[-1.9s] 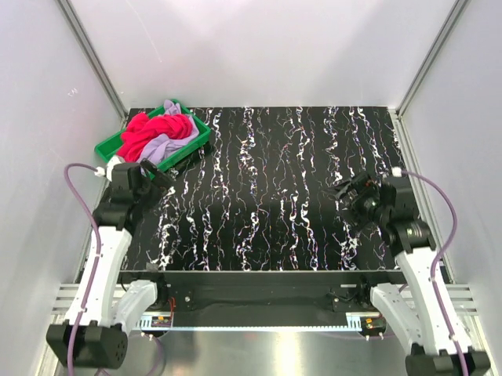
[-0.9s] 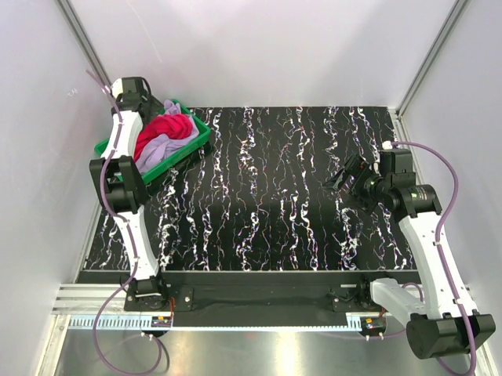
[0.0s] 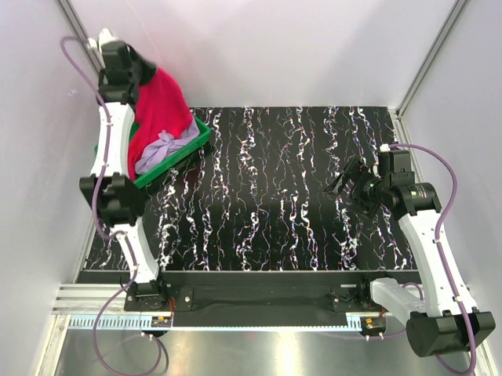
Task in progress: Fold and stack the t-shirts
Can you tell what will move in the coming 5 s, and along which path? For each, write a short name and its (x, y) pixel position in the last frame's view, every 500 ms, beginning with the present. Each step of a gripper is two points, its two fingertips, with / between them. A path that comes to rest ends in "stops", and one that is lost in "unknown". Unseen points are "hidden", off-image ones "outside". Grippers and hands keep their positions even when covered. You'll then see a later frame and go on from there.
red t-shirt: (154, 116) (239, 142) (268, 219) (268, 219) (268, 219) (268, 219) (268, 219) (268, 219) (280, 212) (304, 206) (320, 217)
robot's left gripper: (154, 65)/(154, 65) (179, 86)/(199, 82) (187, 202)/(203, 198) (167, 213)/(175, 210) (127, 235)/(135, 229) (122, 240)/(129, 234) (119, 241)/(125, 235) (119, 241)/(125, 235) (156, 239)/(173, 232) (203, 214)/(226, 209) (236, 213)/(258, 204)
robot's right gripper: (326, 191)/(347, 206) (321, 198)/(342, 212) (309, 200)/(328, 213) (247, 189)/(260, 189) (210, 225)/(220, 220) (202, 229)/(215, 221) (199, 227)/(210, 219) (206, 223)/(208, 222) (251, 152)/(251, 152) (374, 180)/(374, 180) (366, 206)/(366, 206)

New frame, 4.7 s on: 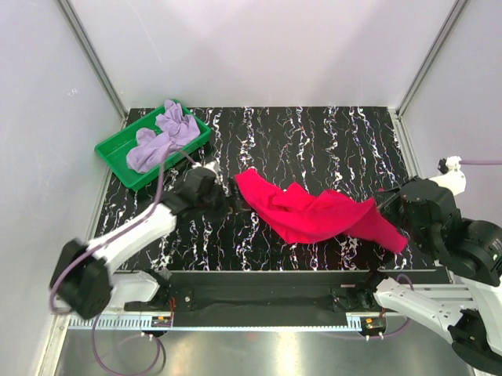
red t-shirt: (318, 215) (322, 219) (307, 199) (284, 142) (269, 127) (254, 146) (249, 154) (252, 147) (264, 118) (271, 162) (268, 193)
robot's left gripper: (227, 214)/(249, 207) (252, 200)/(261, 196) (239, 150)/(239, 150) (197, 65)/(197, 65) (193, 60)/(193, 60) (166, 73)/(166, 73) (157, 76)/(157, 76) (164, 68)/(164, 68) (193, 30)/(193, 30) (190, 136)/(190, 136) (185, 224)/(202, 217)
robot's right gripper: (375, 193)/(375, 193) (362, 206)/(362, 206) (350, 190)/(350, 190) (366, 108)/(366, 108) (372, 115)/(372, 115) (379, 113)/(379, 113) (380, 121)/(380, 121) (378, 122)/(378, 122) (369, 102)/(369, 102) (361, 170)/(361, 170) (339, 226)/(357, 237)

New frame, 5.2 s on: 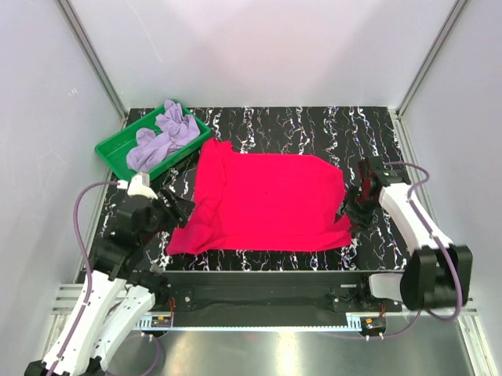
robot's left gripper: (179, 211)/(194, 203) (186, 206)/(200, 201) (178, 201)/(195, 195) (164, 207)/(184, 198) (174, 231)/(184, 224) (176, 233)/(186, 223) (177, 230)/(185, 223) (173, 237)/(182, 229) (175, 236)/(181, 231) (170, 237)/(182, 226) (175, 238)/(184, 229)
robot's right gripper: (336, 222)/(348, 229) (338, 220)/(350, 230) (340, 227)/(348, 238) (346, 234)/(346, 234) (355, 233)/(355, 233) stops

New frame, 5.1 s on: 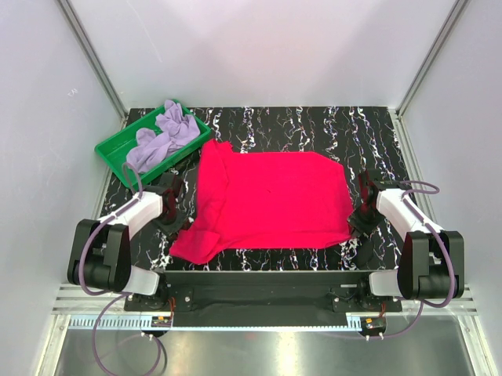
red t-shirt: (266, 201) (266, 200) (261, 178) (251, 150) (238, 183) (254, 186) (220, 144) (222, 189) (299, 210) (308, 187) (311, 184)
robot's left gripper: (176, 237)/(183, 230) (177, 230)/(177, 230) (164, 155)/(164, 155) (111, 71)/(111, 71) outside (70, 34)/(70, 34) outside (7, 32)/(7, 32) (221, 105)/(221, 105) (242, 88)/(242, 88) (244, 99)/(244, 99)
robot's right gripper: (353, 235)/(353, 235) (353, 234)/(353, 234) (361, 179)/(361, 179) (389, 121)/(389, 121) (477, 134)/(477, 134) (429, 104)/(429, 104) (460, 114)/(460, 114) (462, 129)/(462, 129) (404, 164)/(404, 164) (410, 146)/(410, 146) (408, 139)/(408, 139)

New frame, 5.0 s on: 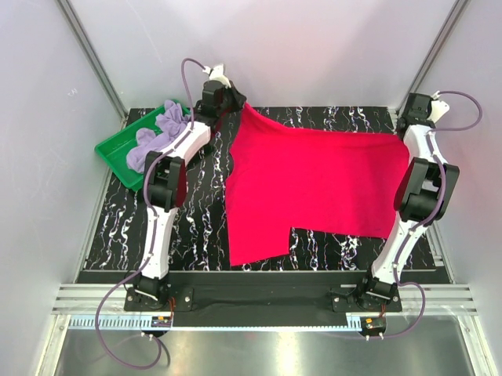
red t-shirt: (311, 183) (311, 187) (311, 195) (311, 199) stops
robot's left gripper: (244, 97)/(244, 97) (239, 102)/(239, 102) (238, 130)/(238, 130) (233, 153)/(233, 153) (228, 166)/(228, 166) (220, 158)/(237, 155) (224, 147)/(235, 145) (232, 147)/(242, 144) (234, 147)/(245, 144) (233, 150)/(246, 146) (230, 152)/(241, 149)
robot's right gripper: (409, 138)/(409, 138) (401, 154)/(401, 154) (401, 169)/(401, 169) (405, 173)/(405, 173) (405, 179)/(405, 179) (399, 169)/(411, 178) (401, 153)/(408, 158) (399, 162)/(407, 167) (398, 165)/(404, 169) (404, 166)/(404, 166) (404, 166)/(404, 166)

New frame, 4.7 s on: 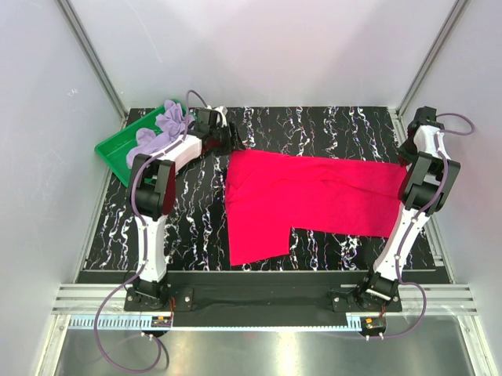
red t-shirt: (311, 201) (311, 201) (311, 200) (313, 198) (315, 196) (315, 196) (315, 196) (306, 196) (296, 196) (286, 197) (285, 197)
robot's left gripper: (232, 152)/(244, 149) (230, 153)/(242, 150) (241, 146)/(241, 146) (236, 145)/(236, 145) (227, 150)/(239, 146) (229, 163)/(240, 160) (235, 193)/(247, 189) (214, 191)/(226, 186) (222, 177)/(237, 177) (231, 150)/(248, 151) (232, 163)/(248, 165)
robot's right gripper: (404, 166)/(404, 166) (404, 166)/(404, 166) (404, 166)/(404, 166) (406, 163)/(406, 163) (406, 154)/(416, 162) (405, 170)/(416, 178) (333, 181)/(346, 186) (301, 196)/(316, 199) (304, 198)/(319, 200) (307, 197)/(323, 200) (310, 202)/(326, 204)

